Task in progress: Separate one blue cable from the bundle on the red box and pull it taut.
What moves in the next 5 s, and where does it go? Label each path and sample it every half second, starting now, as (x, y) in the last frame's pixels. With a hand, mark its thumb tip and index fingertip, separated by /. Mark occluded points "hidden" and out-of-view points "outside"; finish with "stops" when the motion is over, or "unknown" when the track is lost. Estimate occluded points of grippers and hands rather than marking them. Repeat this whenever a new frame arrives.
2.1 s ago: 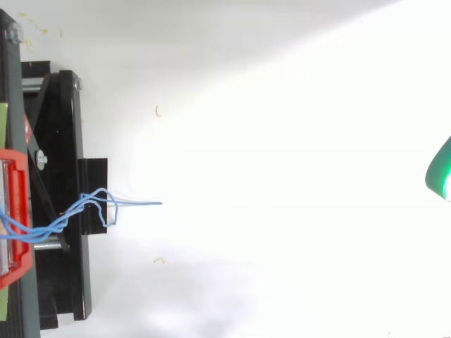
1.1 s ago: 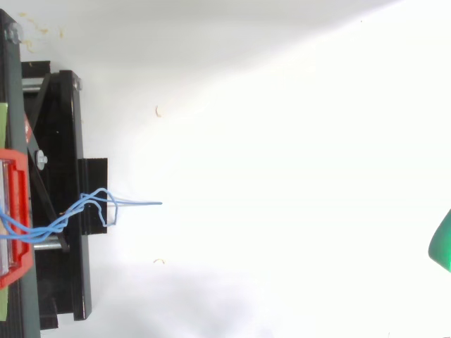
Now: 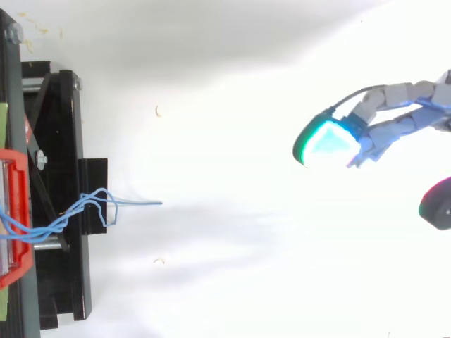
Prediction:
blue cable: (76, 208) (76, 208) (76, 208) (76, 208) (76, 221) (76, 237) (77, 253) (83, 265) (88, 278) (93, 289) (91, 298)
blue cable: (74, 212) (74, 212) (74, 212) (74, 212) (75, 225) (75, 241) (77, 257) (84, 271) (91, 285) (97, 298) (98, 308)
blue cable: (73, 215) (73, 215) (73, 215) (73, 215) (73, 228) (74, 244) (76, 260) (83, 278) (90, 295) (95, 311) (94, 324)
robot hand with glowing fingertips: (421, 199)/(316, 165) (367, 173)/(278, 128) (266, 182)/(202, 142) (179, 188)/(126, 151) (139, 214)/(96, 182) (111, 246)/(76, 219) (91, 276)/(65, 254) (108, 297)/(87, 279) (124, 317)/(109, 304) (138, 334)/(127, 326) (143, 337)/(127, 334)

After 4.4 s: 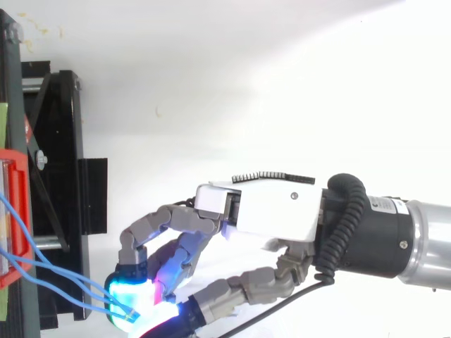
blue cable: (93, 287) (91, 296) (85, 304) (87, 299) (97, 293) (101, 292) (102, 292) (103, 293) (104, 294) (107, 293) (109, 298)
blue cable: (97, 296) (97, 306) (95, 315) (98, 307) (106, 299) (110, 298) (111, 300) (112, 303) (114, 308) (116, 311) (118, 320)
blue cable: (95, 308) (94, 321) (84, 333) (88, 330) (101, 321) (105, 319) (107, 319) (108, 322) (110, 326) (112, 330) (106, 336)
robot hand with glowing fingertips: (137, 334)/(127, 324) (142, 336)/(127, 333) (137, 337)/(118, 337) (121, 330)/(118, 327) (125, 324)/(125, 317) (133, 326)/(127, 318) (135, 330)/(129, 322) (140, 334)/(130, 327) (146, 337)/(132, 331) (140, 330)/(141, 335) (148, 336)/(143, 337)

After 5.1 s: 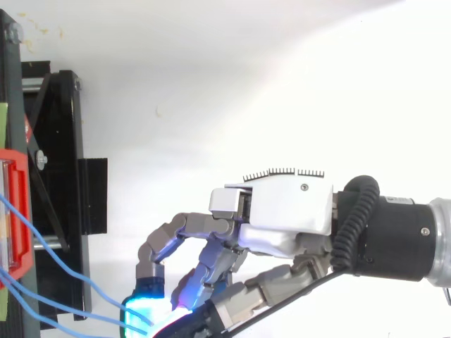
blue cable: (109, 299) (108, 304) (109, 305) (114, 303) (121, 291) (128, 272) (132, 265) (133, 268) (133, 270) stops
blue cable: (118, 323) (117, 325) (118, 324) (120, 318) (125, 304) (131, 284) (135, 278) (135, 283) (134, 286) (135, 289) (138, 293)
blue cable: (104, 337) (99, 337) (100, 336) (110, 334) (120, 321) (128, 300) (133, 293) (132, 297) (131, 298) (132, 299) (135, 304)
robot hand with glowing fingertips: (150, 337)/(144, 337) (151, 337)/(141, 337) (147, 329)/(140, 336) (138, 308)/(142, 331) (146, 297)/(149, 315) (167, 294)/(160, 291) (176, 294)/(163, 283) (175, 299)/(164, 287) (170, 296)/(164, 289) (172, 296)/(162, 289) (183, 308)/(162, 291)

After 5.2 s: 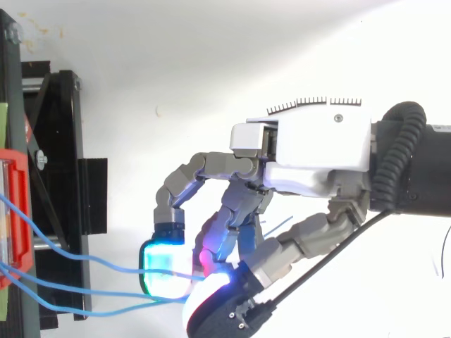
blue cable: (137, 271) (137, 268) (137, 265) (137, 263) (136, 261) (135, 259) (128, 253) (129, 237) stops
blue cable: (140, 296) (140, 292) (140, 290) (139, 294) (138, 299) (138, 304) (77, 262) (74, 256) stops
blue cable: (137, 307) (137, 305) (137, 304) (136, 304) (135, 305) (134, 306) (63, 264) (56, 248) stops
robot hand with glowing fingertips: (188, 314)/(162, 293) (175, 303)/(168, 294) (164, 285)/(169, 292) (166, 287)/(171, 291) (172, 293)/(174, 290) (178, 299)/(177, 289) (180, 293)/(177, 279) (194, 283)/(191, 271) stops

